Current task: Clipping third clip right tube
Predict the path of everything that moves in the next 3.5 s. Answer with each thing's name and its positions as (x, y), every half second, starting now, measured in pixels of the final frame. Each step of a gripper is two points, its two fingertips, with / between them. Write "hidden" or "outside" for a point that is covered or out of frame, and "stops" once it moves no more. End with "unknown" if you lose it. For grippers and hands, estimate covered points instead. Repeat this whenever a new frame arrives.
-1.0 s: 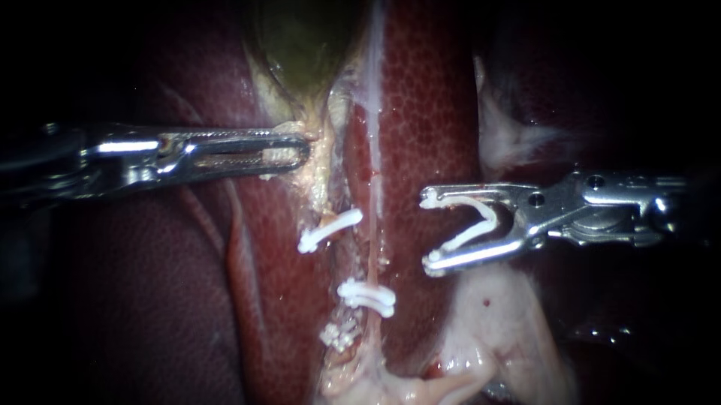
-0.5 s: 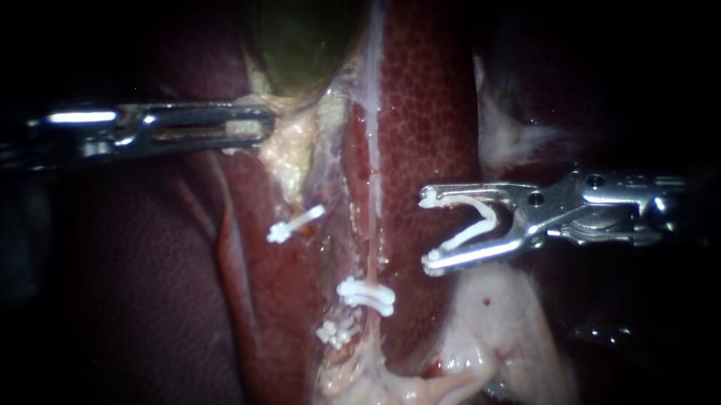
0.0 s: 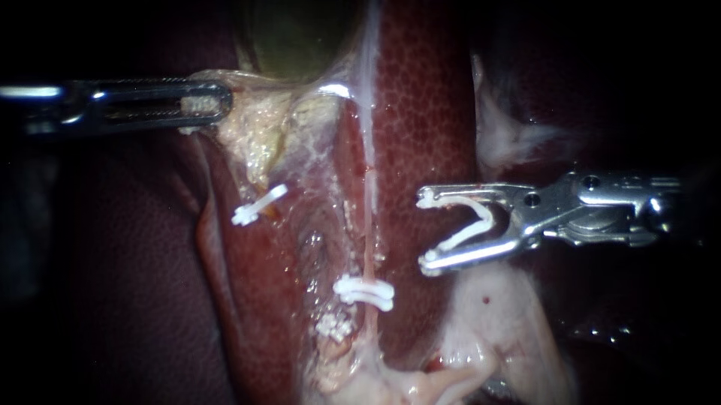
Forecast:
white surgical clip: (456, 224) (435, 233) (403, 250) (382, 252) (360, 254) (355, 253) stops
right gripper: (418, 196)/(420, 268) (400, 205)/(401, 273) (373, 226)/(371, 286) (352, 232)/(349, 283) (332, 237)/(328, 281) (326, 241)/(323, 273) (325, 243)/(323, 265) (323, 245)/(322, 258)

